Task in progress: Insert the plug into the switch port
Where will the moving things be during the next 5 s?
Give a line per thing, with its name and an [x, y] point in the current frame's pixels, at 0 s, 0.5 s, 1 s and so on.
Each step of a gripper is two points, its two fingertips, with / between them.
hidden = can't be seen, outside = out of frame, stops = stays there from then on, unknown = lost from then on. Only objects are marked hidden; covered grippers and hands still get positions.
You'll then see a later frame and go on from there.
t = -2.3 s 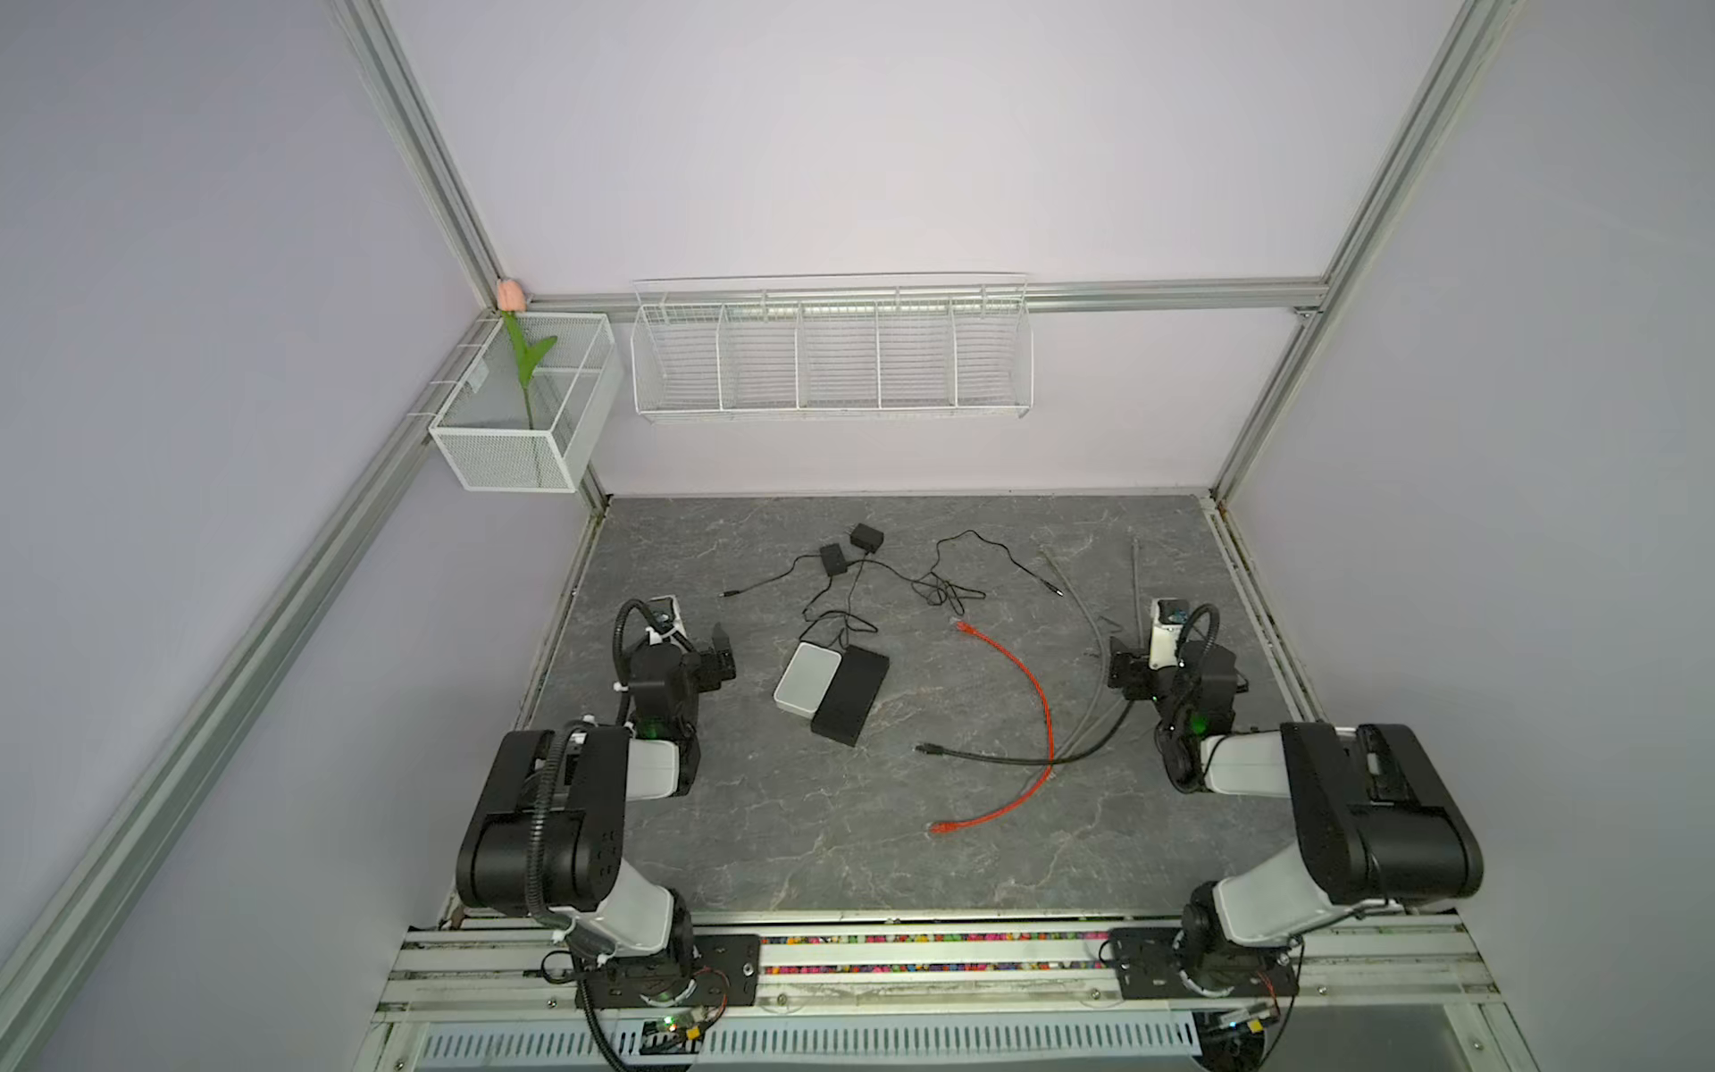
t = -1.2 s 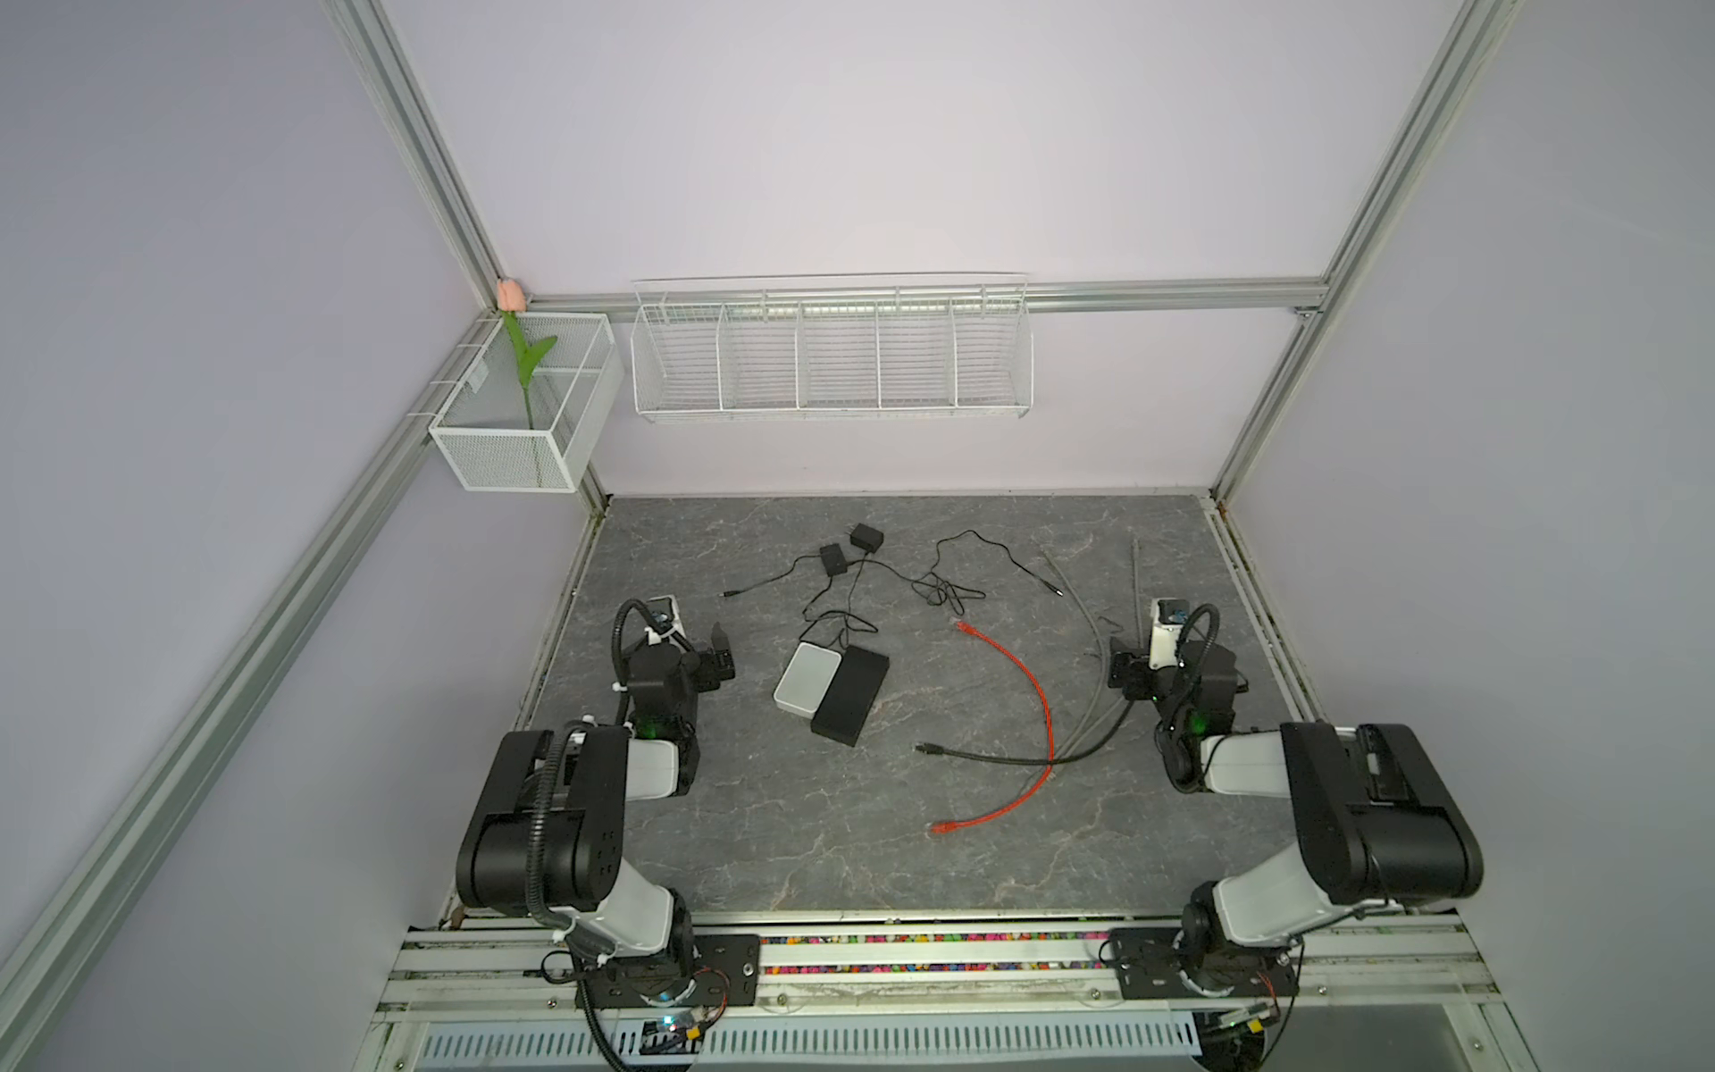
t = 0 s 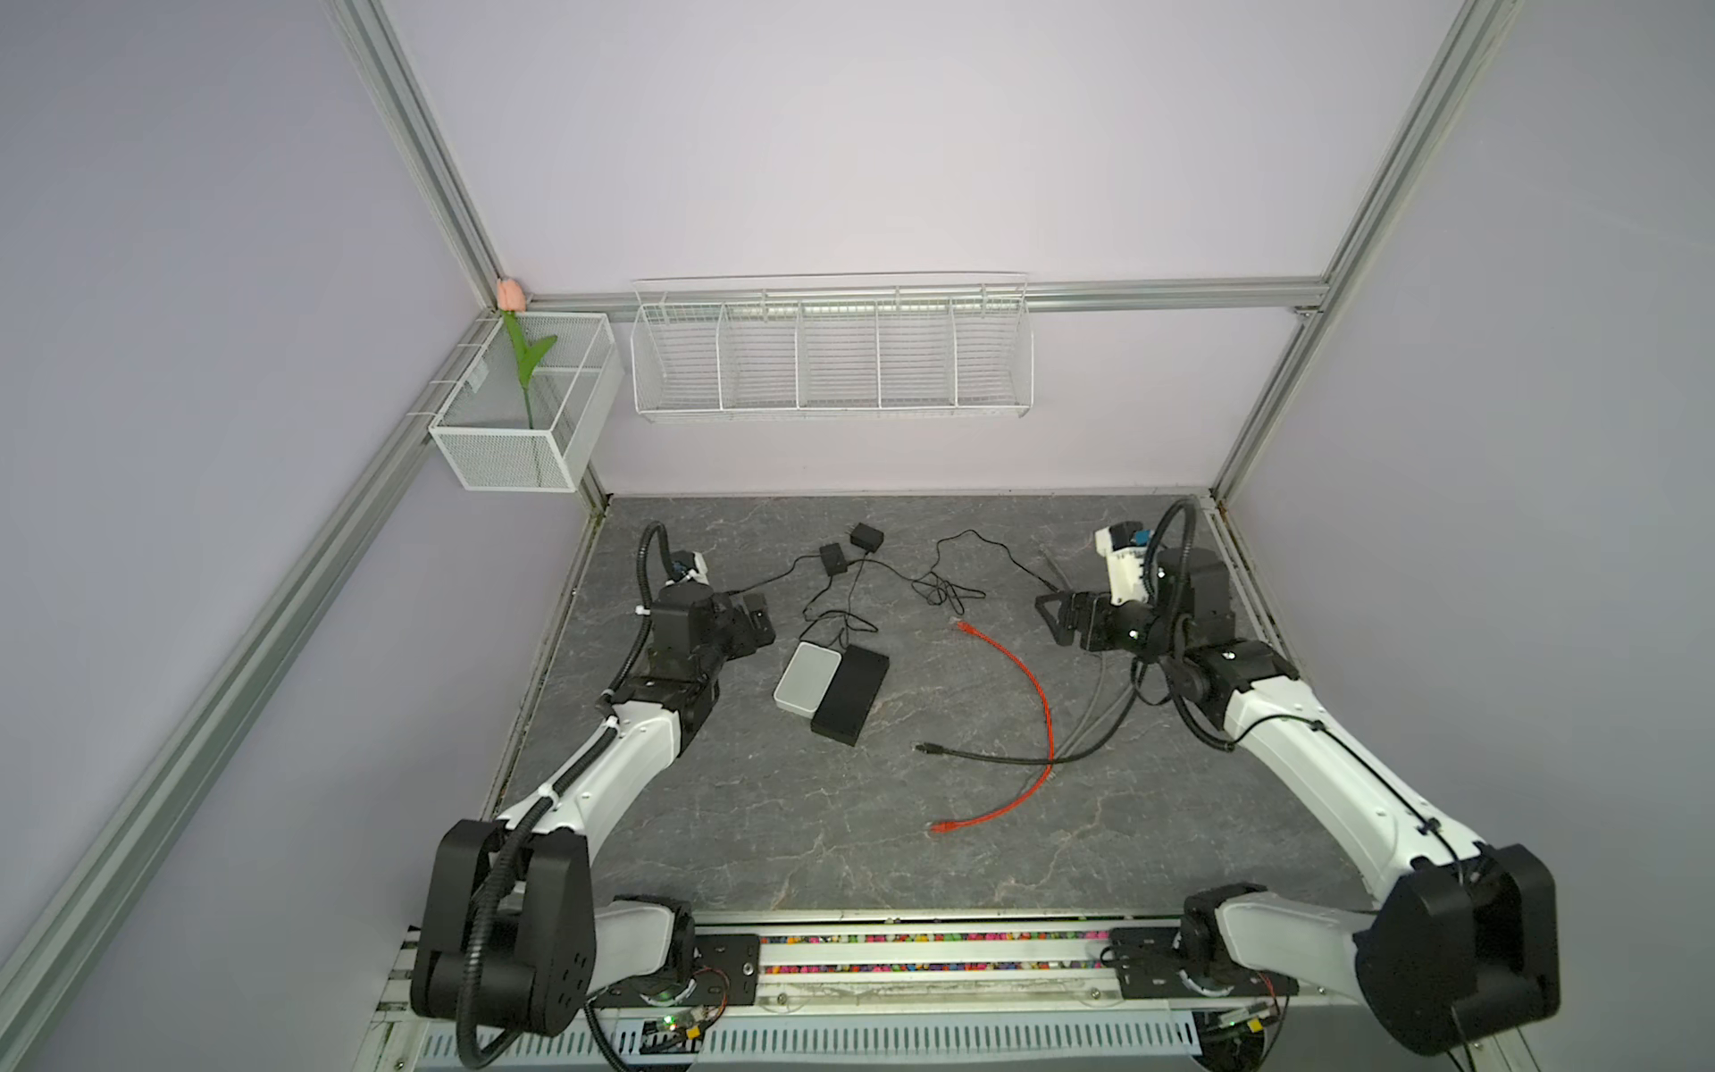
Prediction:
robot's left gripper: [696, 618]/[760, 600] [715, 556]/[768, 544] [752, 574]/[802, 574] [767, 563]/[810, 565] [794, 558]/[823, 563] [807, 567]/[809, 568] [805, 574]/[807, 574] [796, 548]/[799, 547] [818, 582]/[821, 581] [837, 600]/[839, 598] [839, 598]/[841, 596]
robot's right gripper: [1038, 602]/[1084, 600] [984, 670]/[1026, 650] [982, 682]/[1017, 654] [985, 682]/[1018, 658] [995, 690]/[1025, 669] [1003, 684]/[1032, 665] [1000, 690]/[1027, 672] [928, 706]/[951, 683] [894, 696]/[915, 667] [868, 679]/[886, 649] [859, 664]/[876, 640]

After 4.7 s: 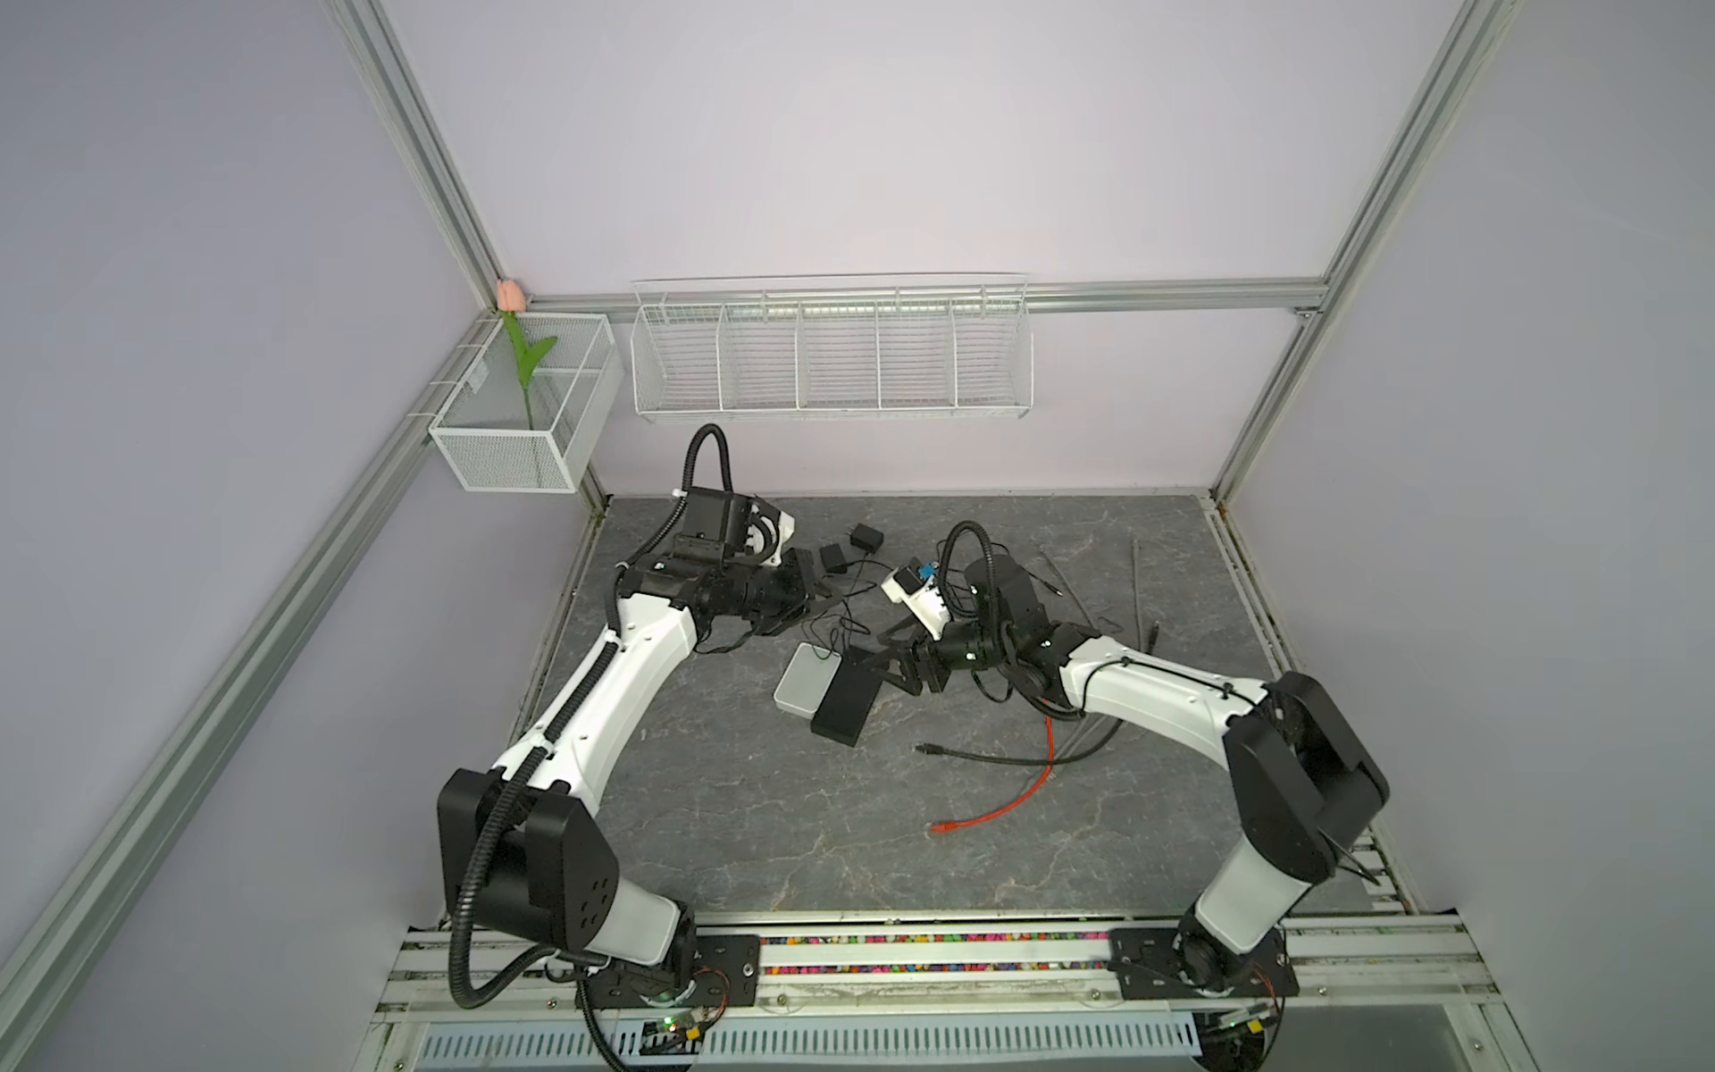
black power adapter with thin cord: [833, 574] [833, 574] [836, 574] [841, 569] [846, 564] [863, 563] stops
robot's left gripper: [838, 598]/[840, 596] [839, 599]/[841, 597] [840, 599]/[842, 597] [838, 598]/[844, 594] [767, 566]/[815, 546] [797, 673]/[851, 673] [816, 674]/[867, 680] [823, 677]/[871, 685] [835, 678]/[881, 688] [859, 689]/[903, 698] [860, 691]/[908, 703]
robot's right gripper: [863, 666]/[880, 642] [852, 659]/[868, 635] [841, 657]/[852, 642] [842, 656]/[842, 655] [870, 625]/[871, 625] [924, 619]/[926, 620] [949, 612]/[951, 612] [970, 616]/[972, 616] [976, 620]/[978, 621] stops

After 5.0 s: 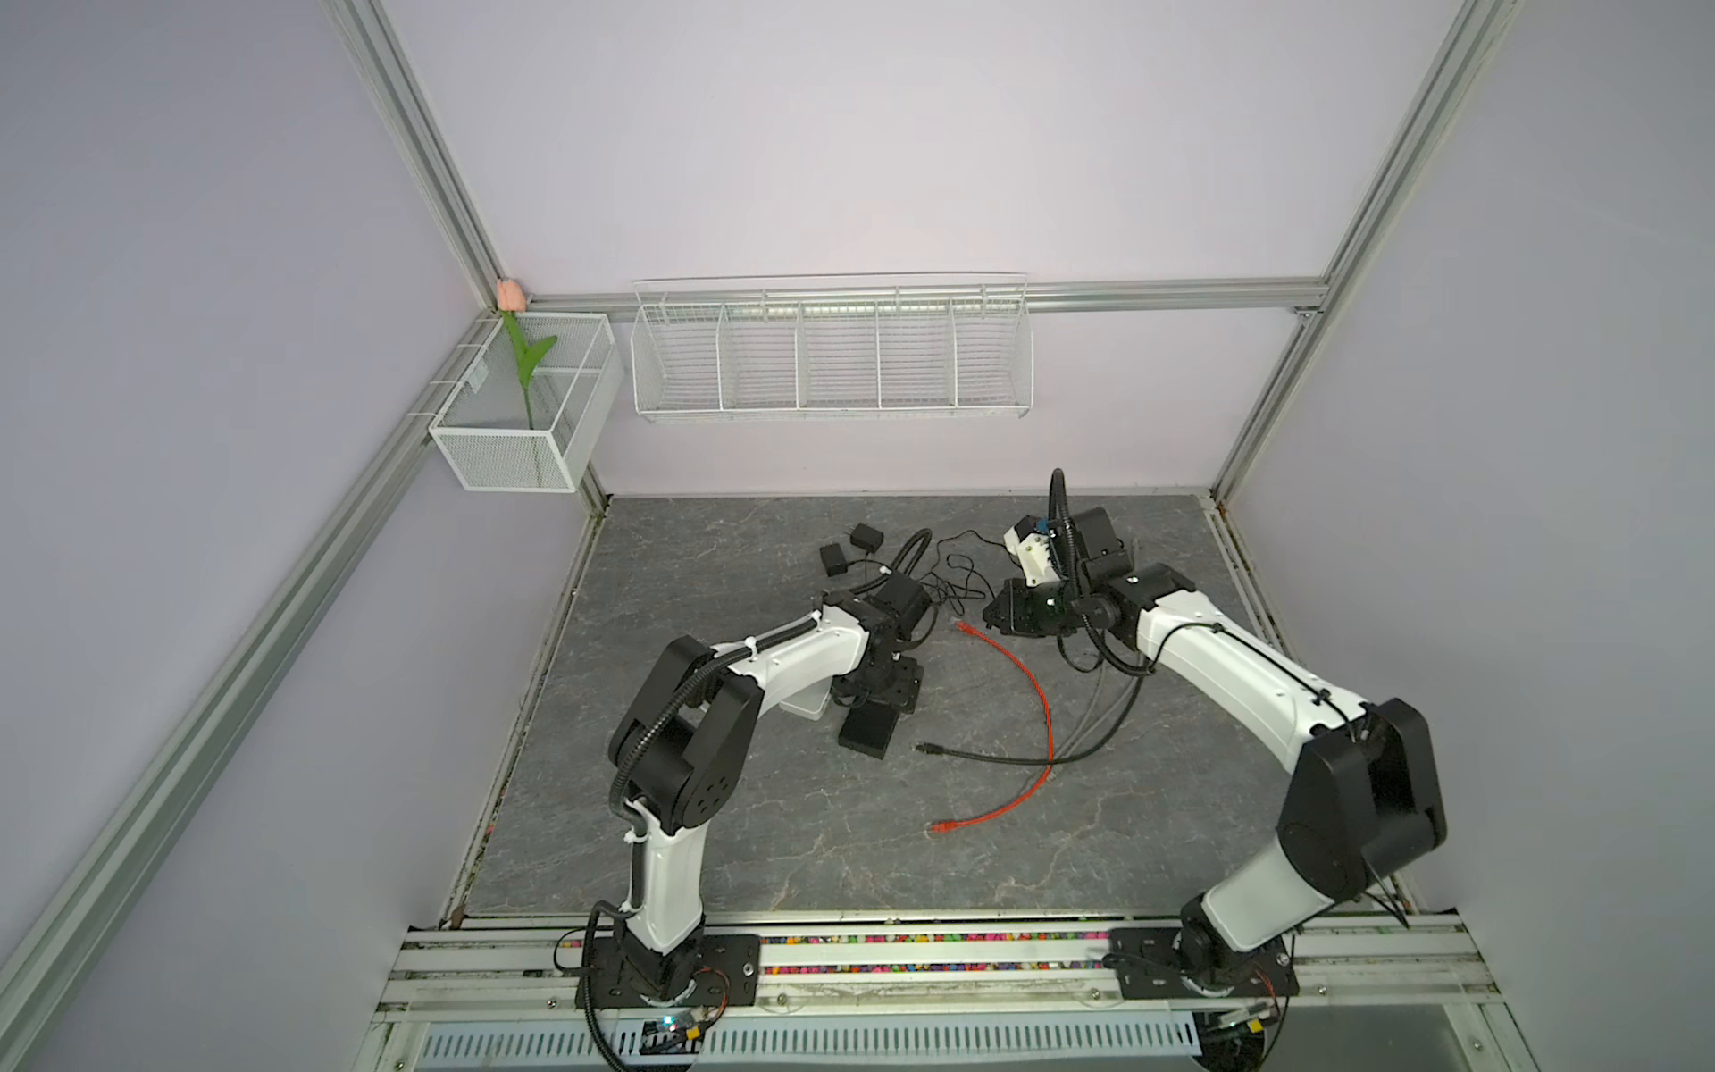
black network switch: [876, 708] [876, 708] [866, 716] [872, 735] [883, 756] [890, 767] stops
black power adapter with thin cord: [874, 565] [874, 565] [874, 565] [876, 579] [878, 596] [879, 607] [879, 614] stops
robot's left gripper: [860, 691]/[908, 703] [860, 700]/[902, 711] [849, 708]/[890, 719] [838, 703]/[881, 712] [879, 736]/[912, 765] [904, 744]/[932, 787] [912, 750]/[937, 797] [906, 746]/[931, 795] stops
robot's right gripper: [986, 616]/[988, 616] [989, 620]/[991, 621] [989, 618]/[991, 618] [995, 610]/[996, 610] [970, 660]/[972, 660] [945, 686]/[946, 685] [946, 692]/[947, 690] [937, 717]/[938, 716] [937, 716]/[939, 714] [928, 724]/[930, 723] [919, 731]/[921, 729]

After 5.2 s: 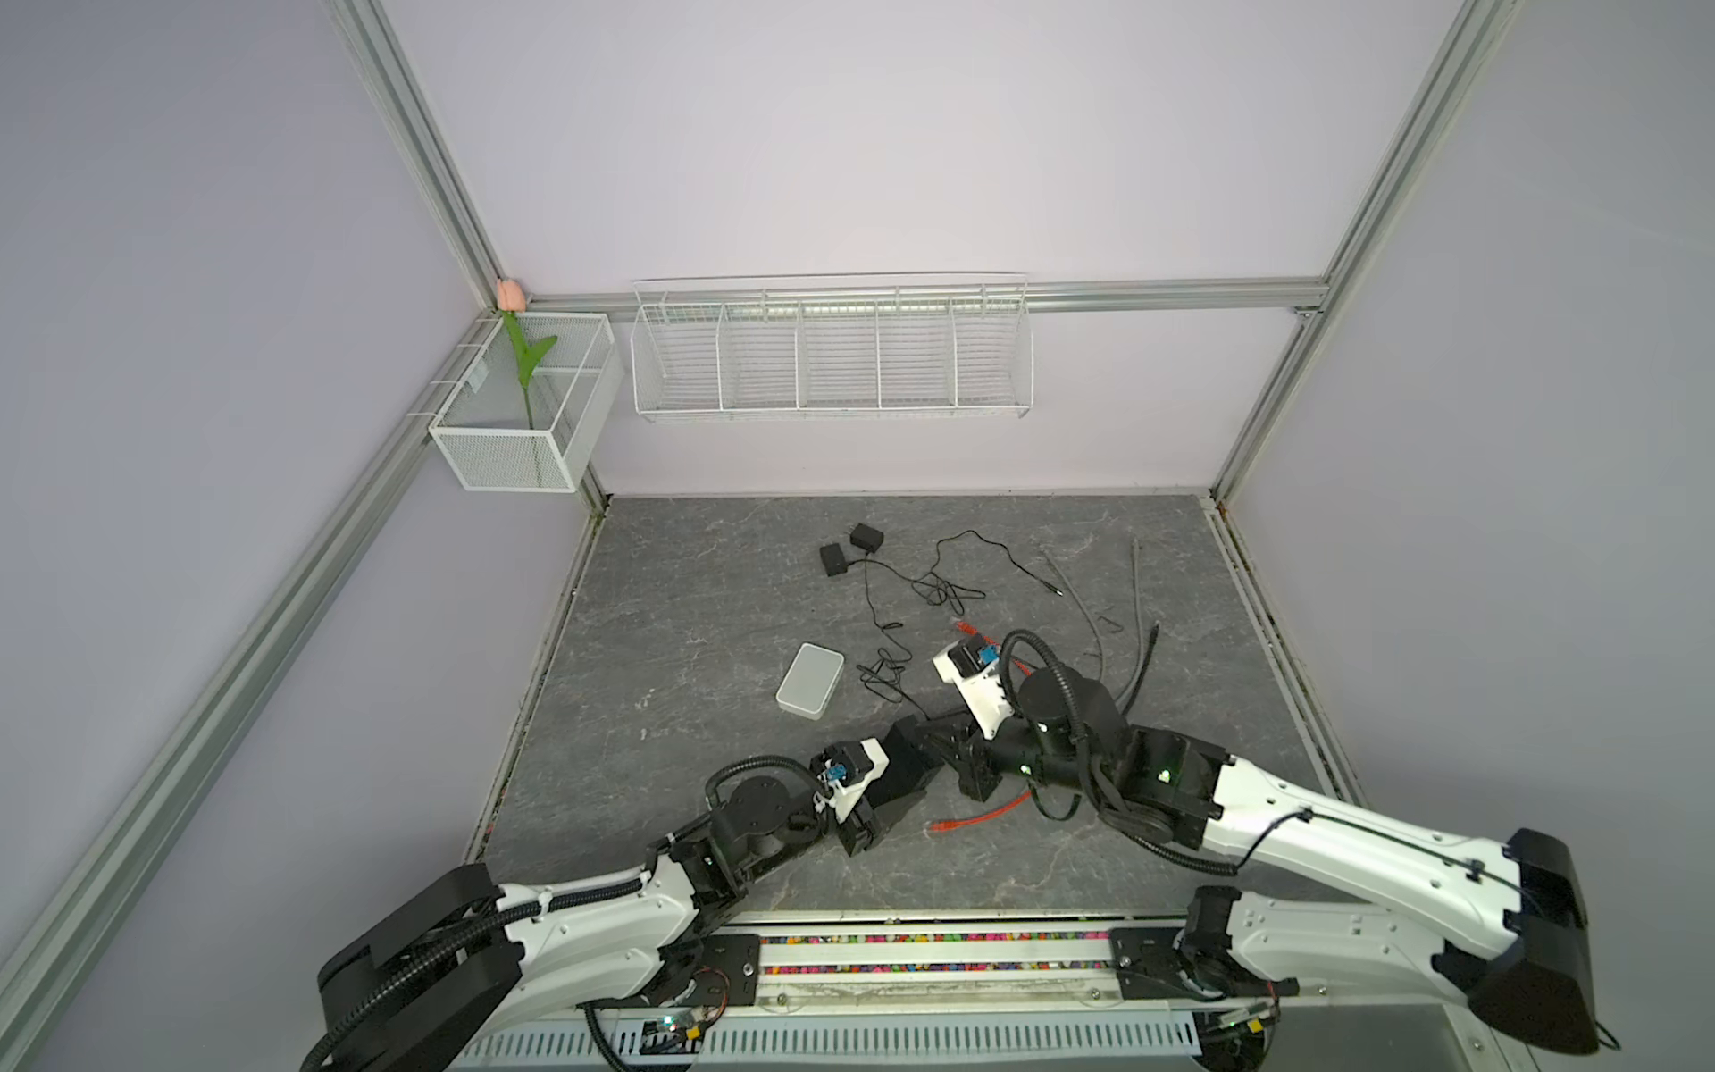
black network switch: [887, 775] [887, 775] [883, 775] [878, 773] [873, 772] [867, 772] [861, 772] stops
robot's left gripper: [892, 744]/[920, 789] [891, 743]/[919, 787] [887, 745]/[917, 787] [879, 744]/[911, 783] [872, 742]/[905, 780] [865, 741]/[899, 778] [858, 739]/[893, 775] [853, 741]/[888, 777] stops
robot's right gripper: [918, 730]/[919, 728] [916, 730]/[917, 729] [911, 729]/[913, 728] [902, 725]/[904, 723] [897, 724]/[899, 722] [888, 721]/[890, 720] [880, 718]/[883, 717] [876, 721]/[878, 720] [871, 716]/[873, 714] stops

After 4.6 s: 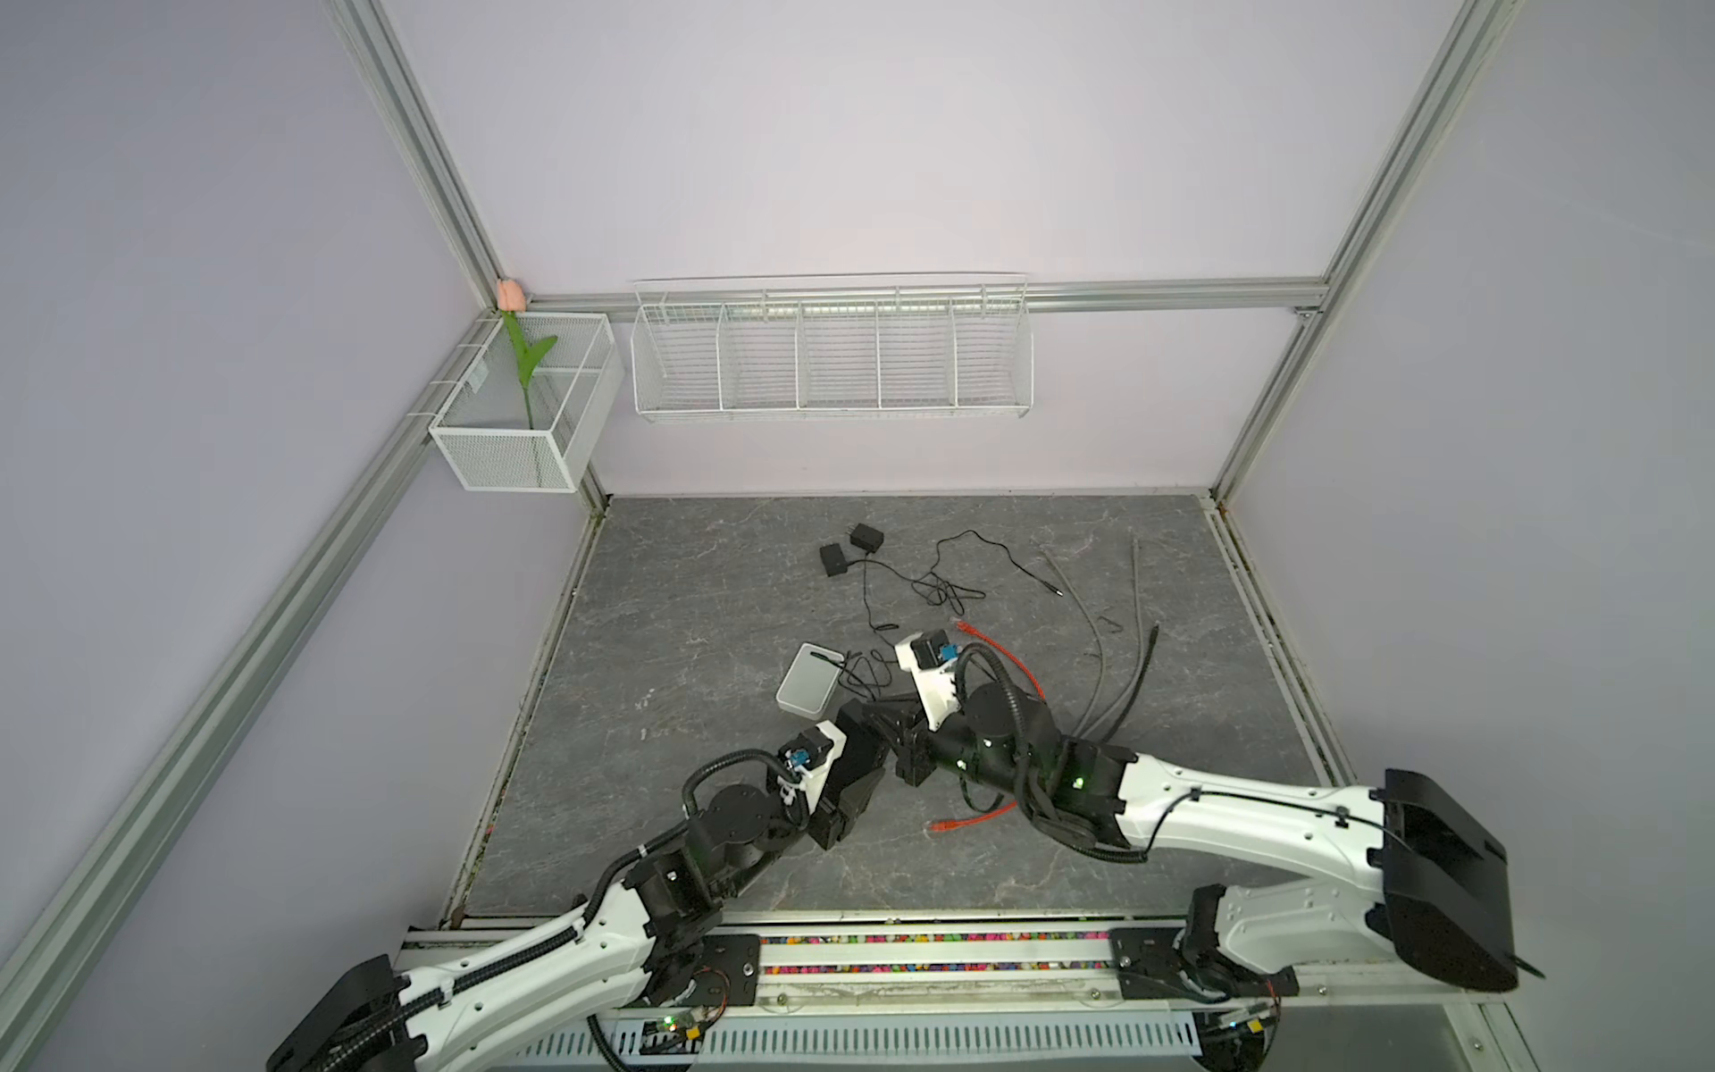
robot's left gripper: [843, 733]/[880, 767] [841, 736]/[878, 770] [846, 747]/[881, 783] [849, 748]/[882, 786] [840, 759]/[874, 794] [841, 769]/[873, 805] [842, 764]/[875, 799] [839, 761]/[872, 797] [835, 760]/[869, 795] [848, 745]/[881, 786] [855, 699]/[892, 738]
robot's right gripper: [863, 714]/[865, 713] [863, 718]/[865, 717] [863, 731]/[864, 729] [854, 739]/[856, 737] [849, 747]/[851, 745] [852, 761]/[854, 759] [852, 756]/[854, 755] [850, 756]/[853, 755] [848, 754]/[850, 753] [852, 749]/[881, 722] [932, 770]/[967, 732]

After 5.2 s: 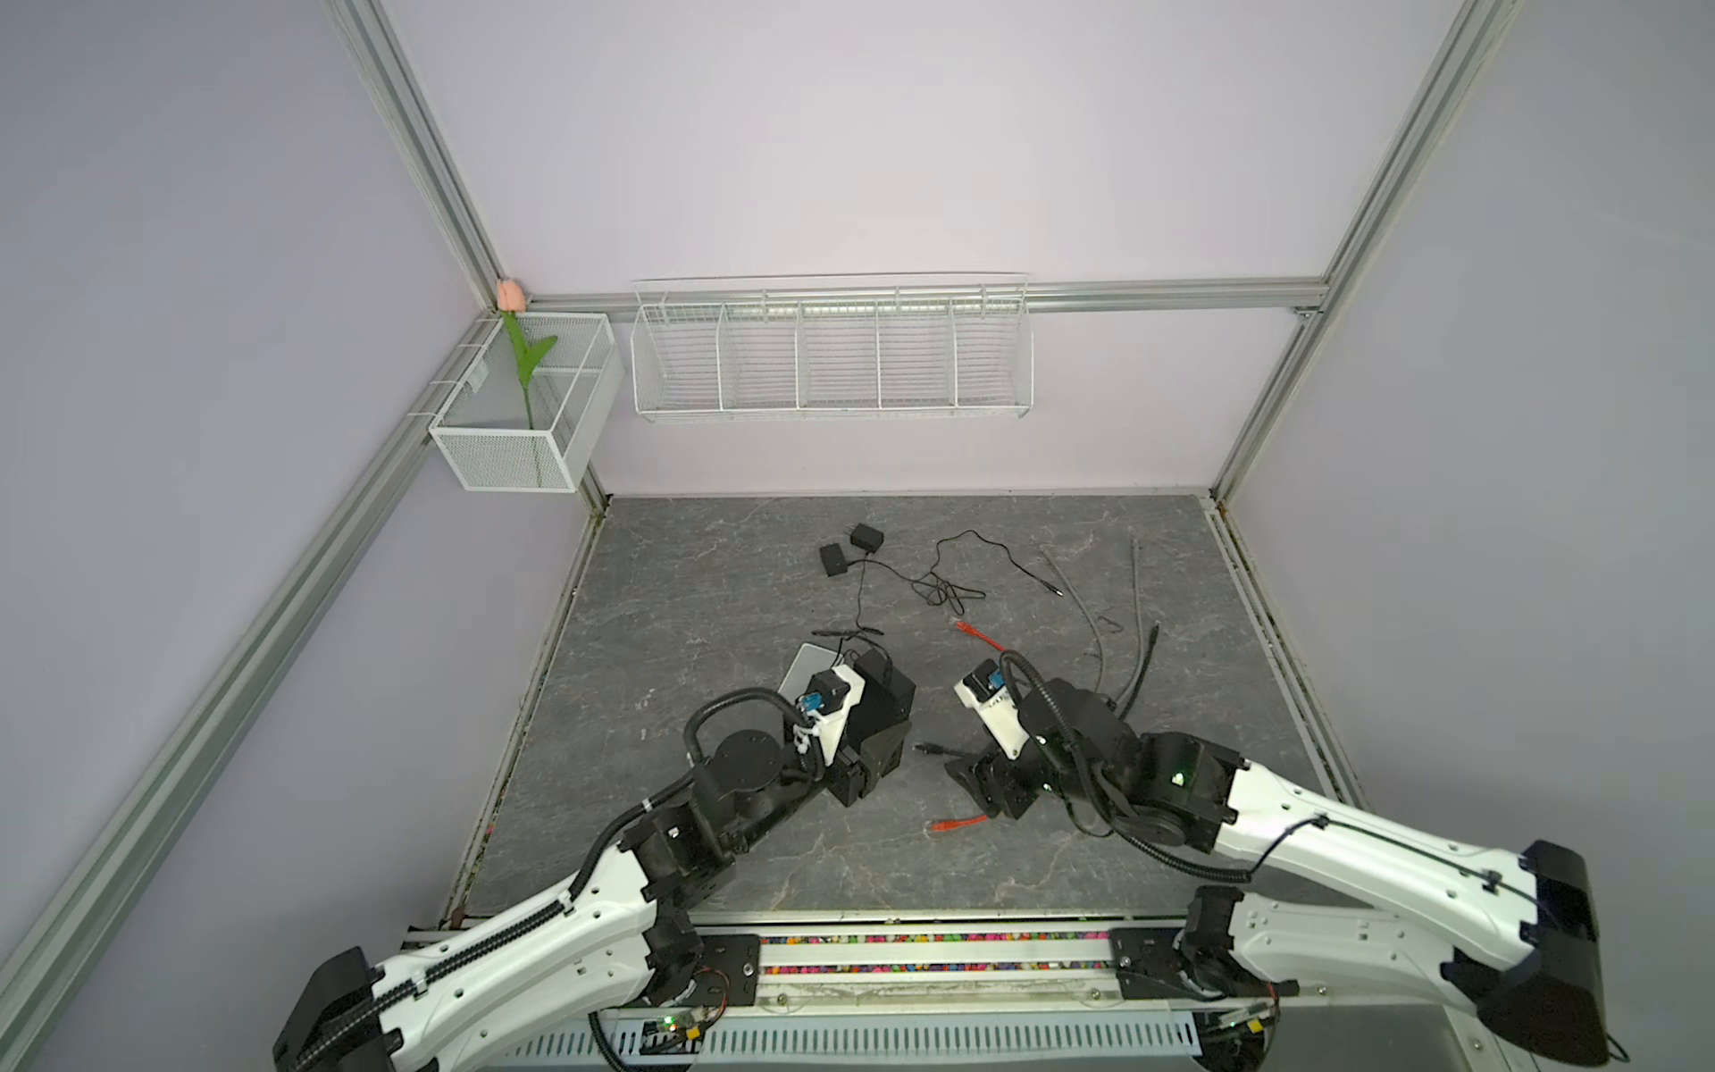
robot's left gripper: [865, 687]/[904, 721] [874, 679]/[915, 700] [852, 709]/[893, 721] [850, 720]/[893, 729] [850, 722]/[892, 730] [850, 721]/[892, 729] [839, 722]/[894, 733] [827, 687]/[894, 695] [809, 701]/[862, 707] stops
robot's right gripper: [949, 767]/[985, 731] [970, 750]/[1010, 720] [983, 748]/[1019, 714] [977, 746]/[1012, 711] [975, 744]/[1010, 707] [973, 739]/[1008, 702] [973, 737]/[1010, 700] [941, 759]/[967, 713] [942, 762]/[962, 726] [949, 766]/[961, 742] [967, 751]/[968, 750]

